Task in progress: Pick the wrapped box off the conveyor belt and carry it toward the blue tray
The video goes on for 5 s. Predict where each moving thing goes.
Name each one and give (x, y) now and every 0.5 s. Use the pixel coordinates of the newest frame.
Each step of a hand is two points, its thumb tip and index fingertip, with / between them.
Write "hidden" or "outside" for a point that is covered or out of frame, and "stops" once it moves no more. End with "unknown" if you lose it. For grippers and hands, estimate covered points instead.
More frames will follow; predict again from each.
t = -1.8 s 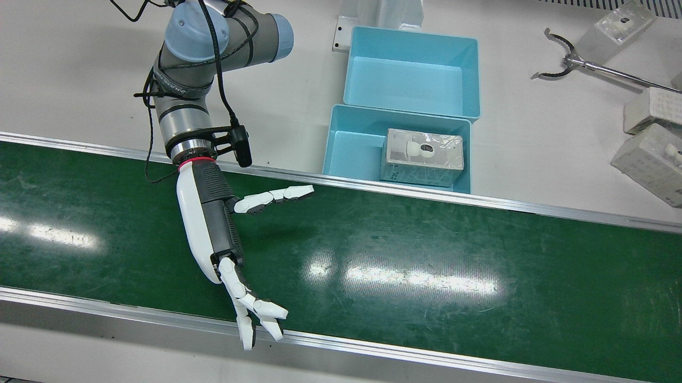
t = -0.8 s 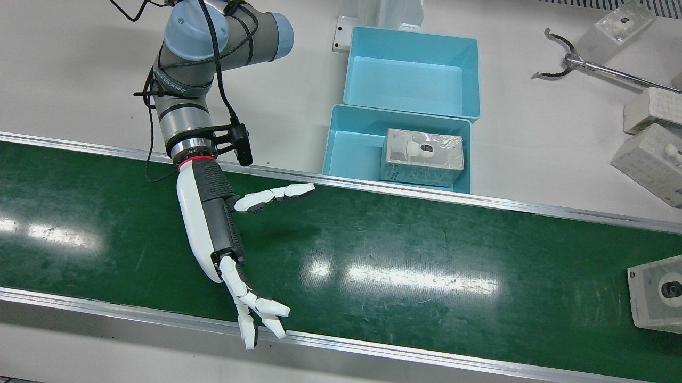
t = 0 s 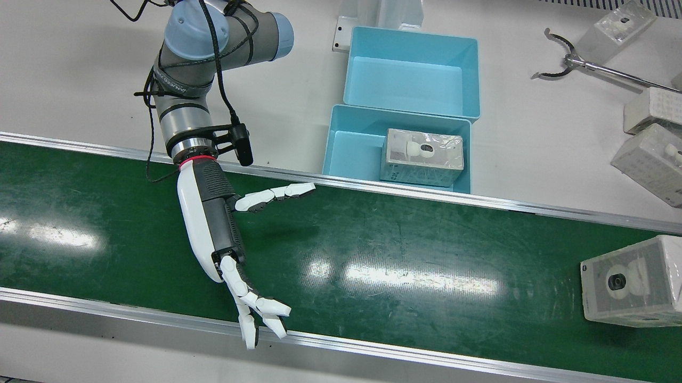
plastic-wrapped white box: (637, 282) (609, 277) (581, 271) (551, 266) (515, 261) (480, 256) (444, 251) (410, 246) (376, 241) (351, 233) (326, 225)
metal reach grabber tool: (607, 70) (607, 70) (607, 70) (607, 70) (607, 70) (607, 70) (607, 70) (607, 70) (610, 72) (628, 81) (646, 91)
glossy grey carton: (617, 32) (617, 32) (617, 32) (617, 32) (617, 32) (617, 32) (623, 35) (633, 39) (643, 44) hidden hidden
white five-fingered robot hand: (314, 186)/(290, 311) (317, 183)/(294, 310) (319, 179)/(298, 308) (321, 177)/(302, 307) (322, 179)/(303, 306) (323, 181)/(305, 305) (326, 182)/(308, 303) (329, 183)/(313, 300) (331, 183)/(318, 296) (321, 180)/(318, 283) (312, 177)/(318, 270)

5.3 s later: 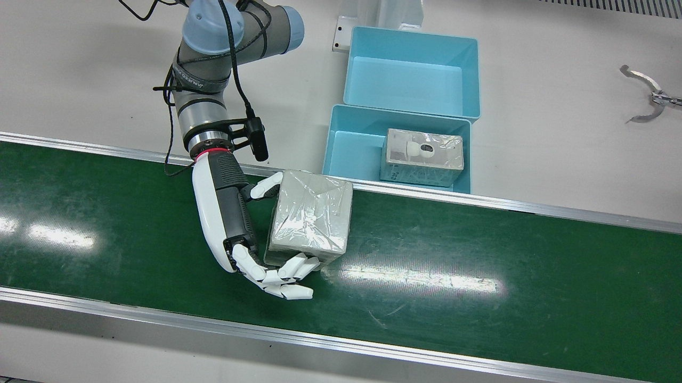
plastic-wrapped white box: (309, 220) (364, 163) (404, 124) (421, 115) (434, 129) (440, 165) (448, 171) stops
metal reach grabber tool: (659, 98) (647, 76) (636, 67) (625, 77) (618, 83) stops
white five-fingered robot hand: (305, 174)/(319, 261) (348, 120)/(367, 200) (383, 82)/(406, 160) (404, 69)/(430, 151) (422, 63)/(443, 156) (429, 74)/(439, 174) (418, 93)/(423, 179) (354, 114)/(333, 219) (291, 136)/(244, 258) (246, 154)/(181, 284) (239, 162)/(175, 285)

